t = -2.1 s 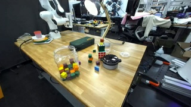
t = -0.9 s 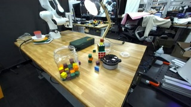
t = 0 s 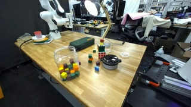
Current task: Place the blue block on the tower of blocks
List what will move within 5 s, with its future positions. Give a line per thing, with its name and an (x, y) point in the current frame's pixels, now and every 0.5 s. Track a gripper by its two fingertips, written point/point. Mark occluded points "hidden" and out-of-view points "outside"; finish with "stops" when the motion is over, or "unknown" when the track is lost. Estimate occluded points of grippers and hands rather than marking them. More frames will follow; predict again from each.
gripper: (114, 18)/(117, 23) (100, 29)/(103, 35) (96, 32)/(97, 39) (96, 39)/(97, 45) (97, 49)/(95, 55) (97, 49)/(95, 55) (97, 54)/(94, 59) (97, 61)/(92, 65) (98, 63)/(93, 68) (98, 66)/(94, 71) (97, 69)/(95, 72)

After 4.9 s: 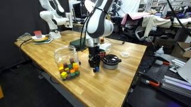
blue block: (97, 69) (95, 69) (93, 56) (92, 51) (91, 46) (90, 45) (89, 48) (89, 49) (89, 49) (89, 50) (90, 52)
gripper: (98, 69)/(95, 72) (96, 69)/(95, 70) (93, 56)/(92, 57) (92, 44)/(92, 45) (91, 44)/(90, 45) (91, 45)/(90, 46) (90, 48)/(89, 50) (89, 48)/(88, 49) (89, 48)/(89, 49) (89, 49)/(89, 50) (90, 51)/(90, 53)

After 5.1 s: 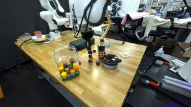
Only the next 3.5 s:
gripper: (90, 51)/(90, 53) (90, 52)/(90, 53) (91, 52)/(91, 53) (90, 52)/(90, 53) (90, 51)/(90, 53) (91, 52)/(91, 53) (89, 50)/(89, 54) (87, 46)/(86, 52)

